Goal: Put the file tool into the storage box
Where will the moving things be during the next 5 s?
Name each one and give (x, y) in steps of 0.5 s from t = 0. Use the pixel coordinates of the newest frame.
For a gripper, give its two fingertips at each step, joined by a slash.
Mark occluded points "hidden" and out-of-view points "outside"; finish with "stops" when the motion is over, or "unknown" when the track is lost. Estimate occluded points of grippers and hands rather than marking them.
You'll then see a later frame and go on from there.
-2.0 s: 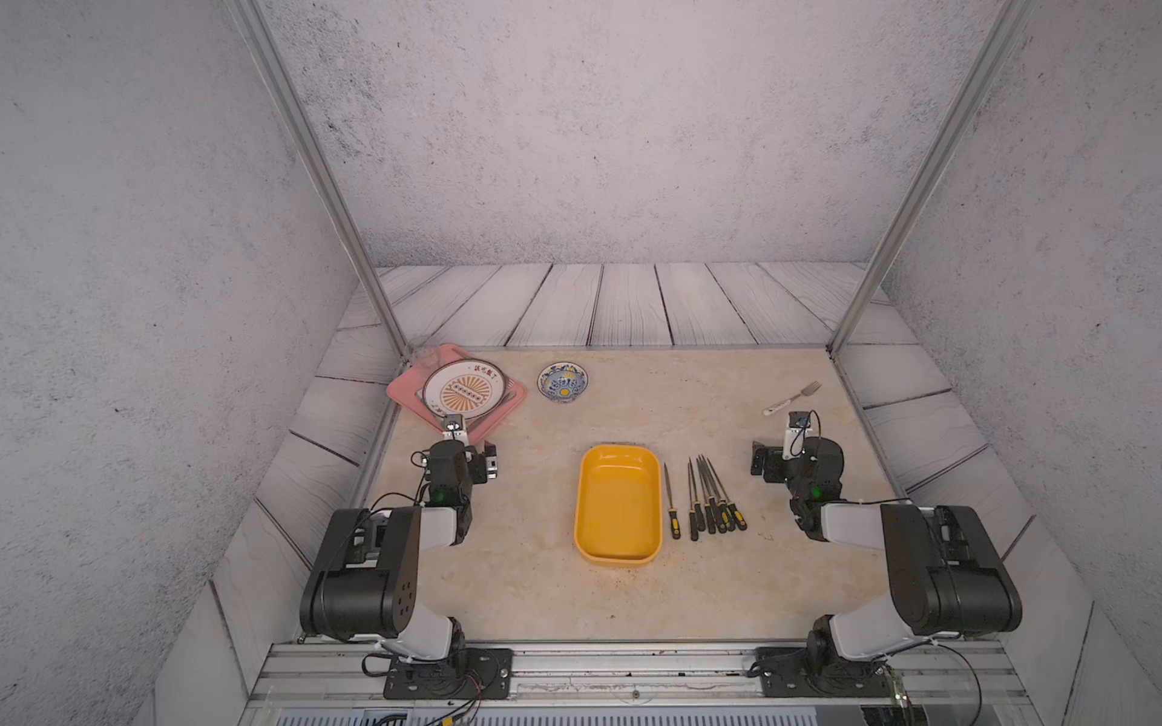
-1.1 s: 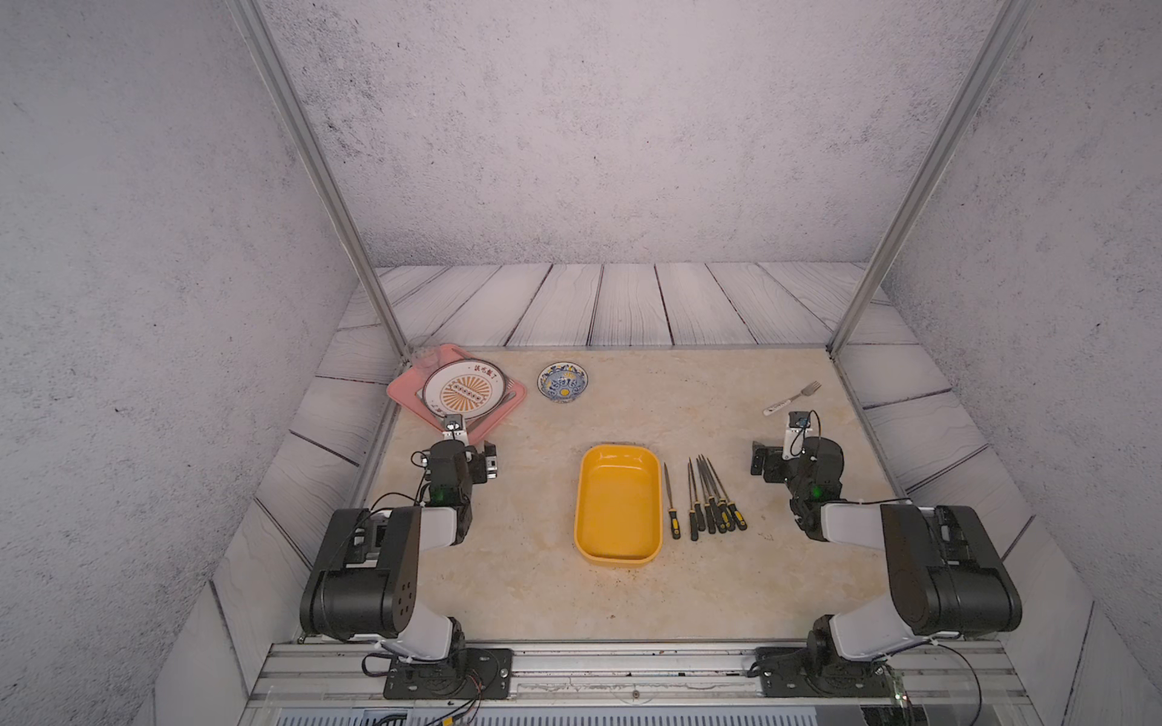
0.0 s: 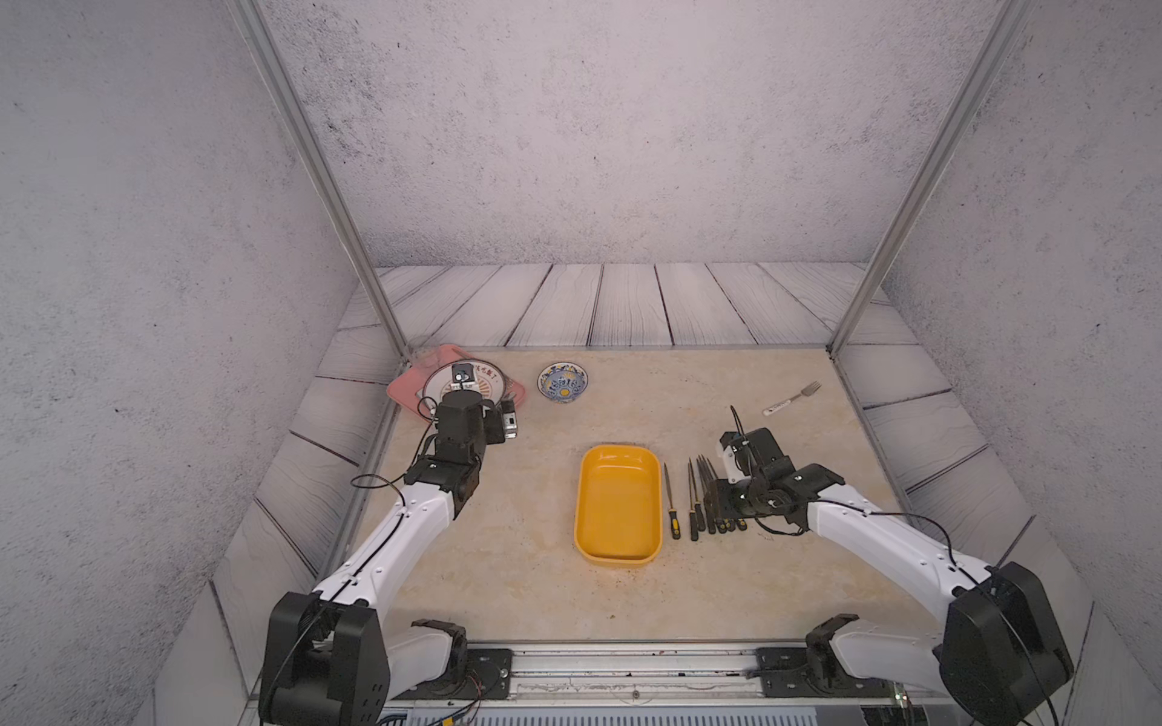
file with black-yellow handle: (672, 505) (672, 505) (672, 505) (672, 503) (671, 500) (674, 491) (681, 474) stops
robot's left gripper: (456, 408)/(505, 402) (457, 418)/(505, 412) (458, 420)/(506, 414) (462, 420)/(509, 414) (467, 420)/(513, 414) (488, 415)/(533, 410) (569, 426)/(608, 427) (575, 425)/(614, 427) (566, 421)/(606, 426) (556, 426)/(598, 433) (559, 429)/(600, 435)
robot's right gripper: (704, 502)/(724, 501) (671, 526)/(688, 522) (668, 523)/(683, 519) (674, 520)/(682, 518) (669, 516)/(675, 514) (684, 502)/(689, 501) (667, 476)/(667, 476) (670, 484)/(684, 486) (657, 490)/(671, 492) (663, 502)/(669, 502) (677, 492)/(681, 492)

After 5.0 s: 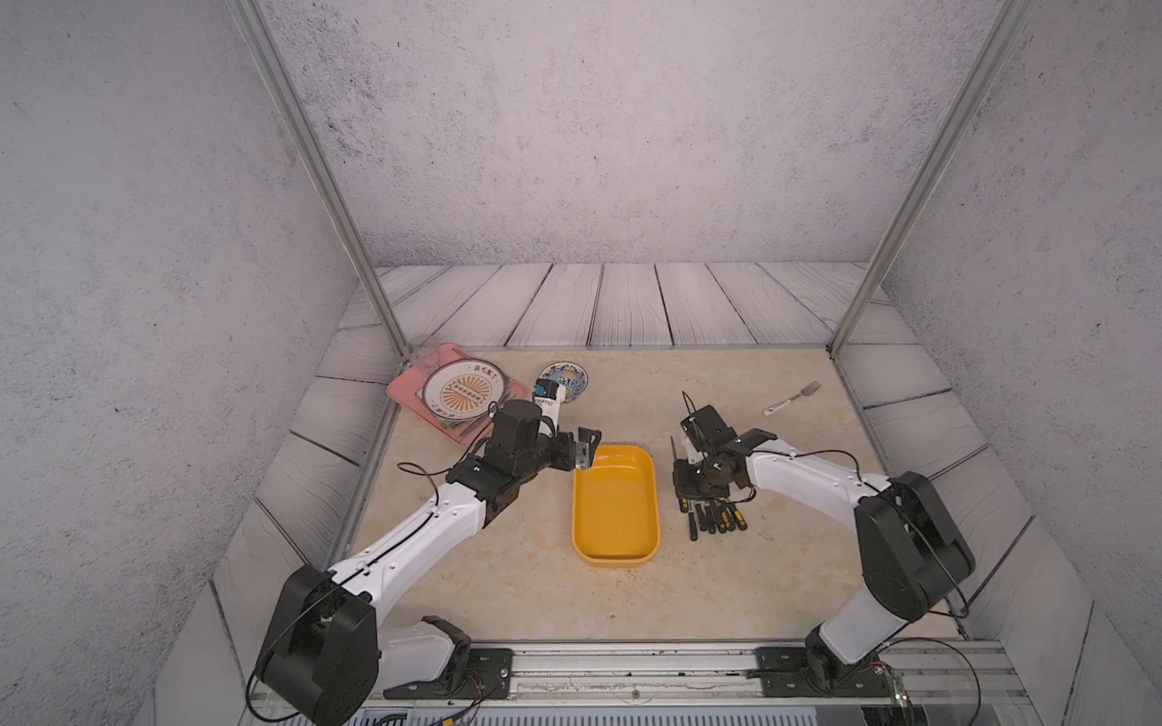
file with black-yellow handle: (679, 477) (652, 461) (652, 459) (644, 481) (636, 503) (630, 521) stops
file with black-yellow handle: (692, 505) (692, 505) (692, 505) (692, 505) (692, 505) (689, 501) (676, 486) (663, 470) (633, 494) (621, 511) (619, 514)
robot's left gripper: (559, 429)/(600, 435) (611, 425)/(647, 430) (662, 438)/(662, 438) (632, 484)/(633, 484) (628, 484)/(644, 484) (626, 480)/(644, 481) (635, 463)/(656, 464) (658, 451)/(664, 451) (642, 477)/(644, 477) (623, 488)/(638, 489) (625, 482)/(640, 483)
robot's right gripper: (677, 491)/(681, 492) (654, 476)/(657, 476) (650, 479)/(653, 479) (663, 477)/(679, 475) (682, 519)/(698, 518) (685, 528)/(695, 528) (678, 502)/(682, 501) (658, 493)/(662, 492) (663, 491)/(676, 490) (691, 503)/(708, 501) (691, 515)/(706, 513)

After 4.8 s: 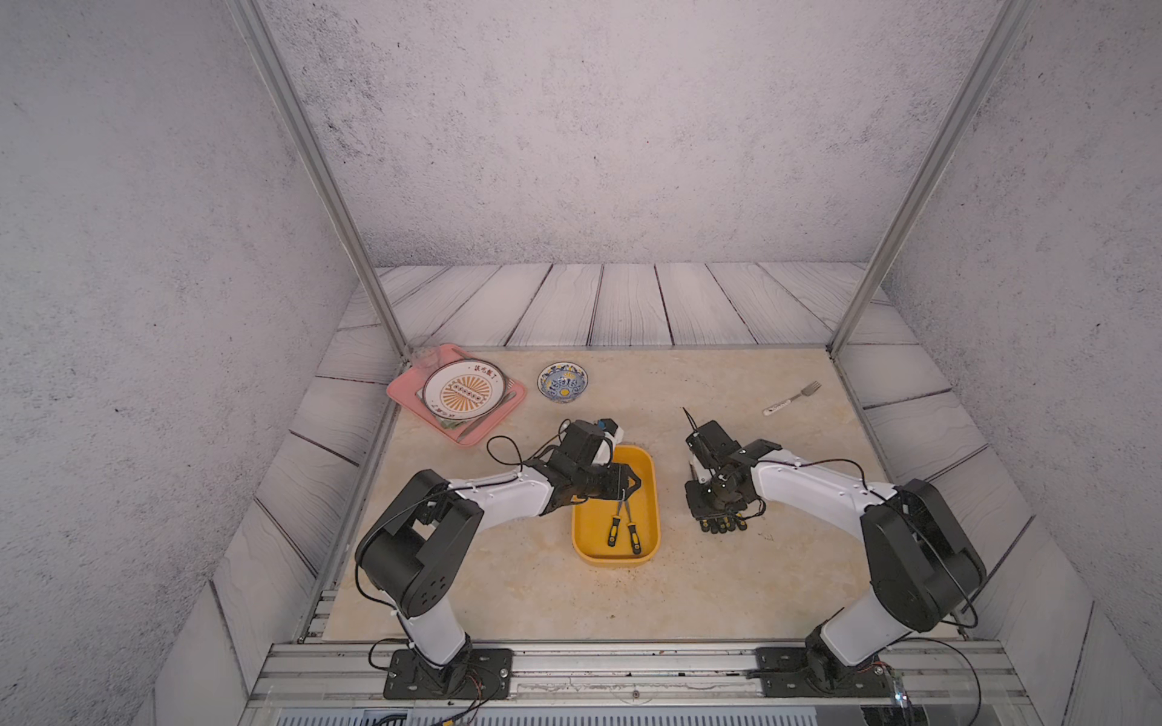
file with black-yellow handle: (699, 499) (695, 499) (674, 484) (654, 480) (637, 501) (626, 523) stops
file with black-yellow handle: (706, 499) (708, 499) (708, 499) (708, 499) (708, 499) (708, 499) (708, 499) (704, 499) (677, 481) (666, 473) (663, 468)
robot's left gripper: (625, 483)/(640, 483) (625, 482)/(640, 482) (642, 458)/(660, 459) (664, 453)/(667, 453) (633, 486)/(644, 486) (629, 484)/(646, 485) (629, 483)/(646, 484) (631, 480)/(648, 482) (650, 457)/(668, 458) stops
robot's right gripper: (693, 510)/(708, 508) (696, 516)/(701, 515) (678, 503)/(682, 502) (661, 493)/(664, 493) (662, 491)/(673, 489) (703, 504)/(719, 501) (712, 509)/(726, 507) (711, 508)/(716, 507) (671, 495)/(676, 495) (671, 491)/(675, 491) (668, 485)/(673, 485)

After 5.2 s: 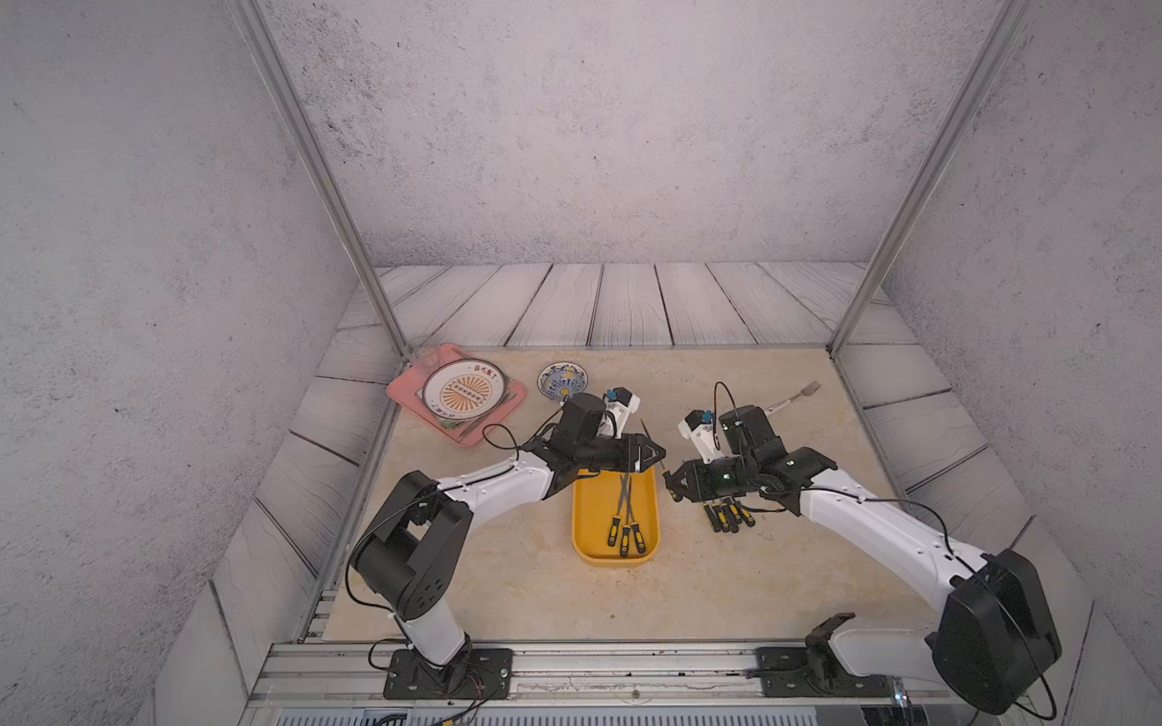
file with black-yellow handle: (661, 465) (649, 483) (637, 502) (630, 514) stops
file with black-yellow handle: (706, 501) (706, 501) (706, 501) (706, 501) (702, 499) (683, 476) (665, 470) (663, 469) (654, 476) (632, 498) (623, 512)
robot's left gripper: (652, 453)/(665, 453) (672, 447)/(673, 447) (624, 492)/(639, 493) (629, 476)/(645, 477) (630, 473)/(646, 473) (634, 468)/(651, 468) (645, 458)/(660, 457) (657, 456)/(663, 455) (661, 454)/(663, 454) (628, 485)/(640, 485) (626, 481)/(644, 480)
robot's right gripper: (668, 484)/(672, 483) (668, 484)/(673, 484) (668, 483)/(680, 481) (697, 505)/(713, 503) (702, 521)/(714, 519) (688, 504)/(693, 503) (664, 494)/(668, 493) (664, 496)/(668, 495) (655, 498)/(668, 495) (657, 499)/(673, 496) (695, 508)/(717, 505)

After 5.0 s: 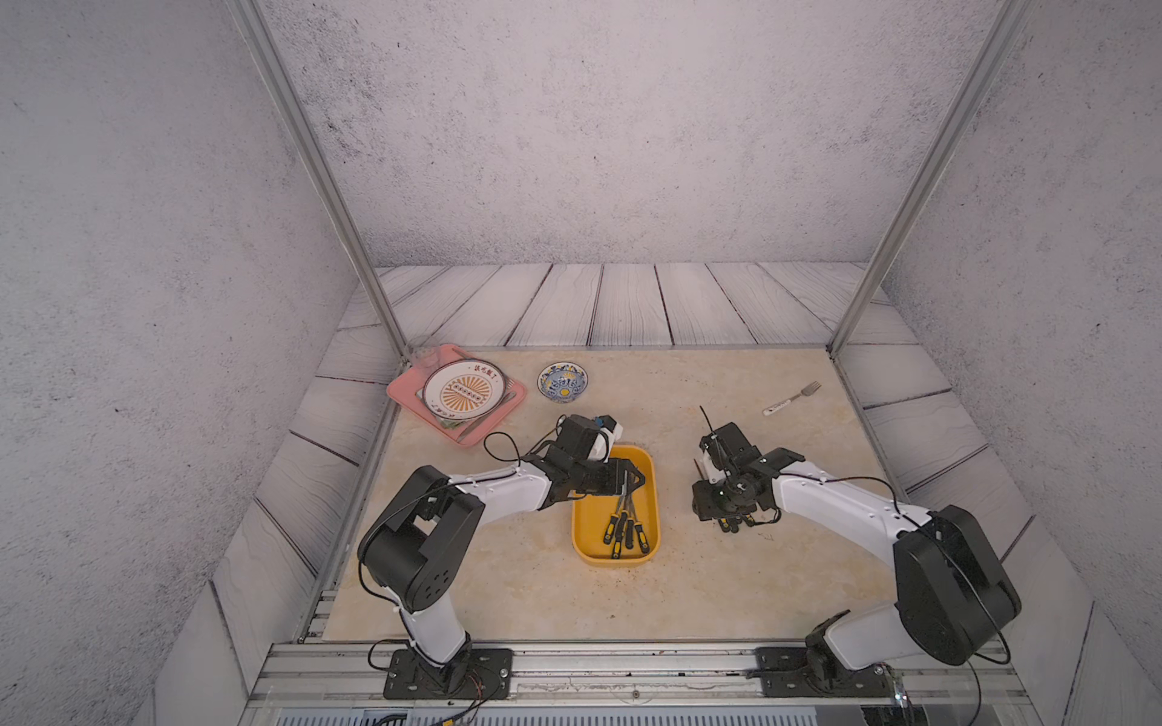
file with black-yellow handle: (717, 499) (714, 499) (704, 499) (688, 491) (672, 483) (655, 476) (640, 494) (624, 513) (617, 521) stops
file with black-yellow handle: (721, 499) (721, 499) (721, 499) (721, 499) (721, 499) (721, 499) (721, 499) (721, 499) (710, 493) (693, 483) (673, 476)
robot's left gripper: (626, 481)/(644, 480) (627, 480)/(644, 479) (627, 479)/(645, 478) (638, 464)/(658, 463) (650, 454)/(668, 453) (665, 452)/(666, 452) (623, 484)/(629, 486) (616, 481)/(632, 484) (619, 477)/(635, 479) (628, 466)/(648, 467) (647, 459)/(666, 460)
robot's right gripper: (695, 508)/(717, 505) (705, 515)/(727, 512) (705, 516)/(710, 516) (680, 498)/(684, 498) (666, 496)/(669, 495) (660, 494)/(670, 492) (659, 491)/(672, 489) (692, 503)/(713, 502) (711, 516)/(732, 514) (710, 518)/(715, 517) (671, 498)/(675, 498)

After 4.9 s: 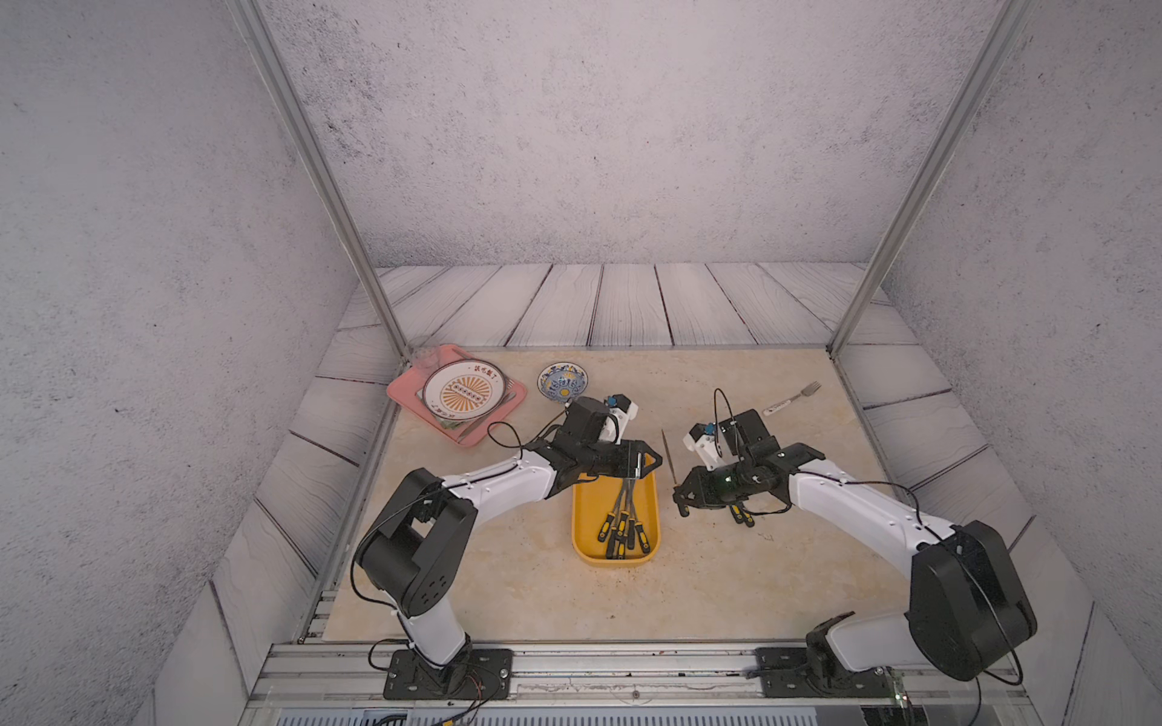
file with black-yellow handle: (675, 477) (661, 472) (643, 508) stops
file with black-yellow handle: (726, 494) (726, 494) (726, 494) (726, 494) (726, 493) (715, 487) (693, 476) (671, 465) (643, 479) (634, 505) (635, 517)
robot's left gripper: (643, 460)/(662, 460) (664, 455)/(670, 455) (652, 475)/(656, 476) (641, 482)/(661, 485) (639, 481)/(660, 484) (639, 480)/(660, 483) (645, 474)/(667, 477) (662, 457)/(682, 458) (676, 462)/(677, 462) (635, 494)/(654, 498) (636, 490)/(655, 494)
robot's right gripper: (676, 497)/(680, 498) (663, 493)/(667, 493) (662, 491)/(675, 491) (683, 493)/(702, 493) (717, 508)/(740, 507) (720, 515)/(737, 514) (704, 507)/(709, 507) (671, 489)/(675, 490) (667, 489)/(676, 489) (673, 490)/(691, 492) (720, 511)/(746, 514)

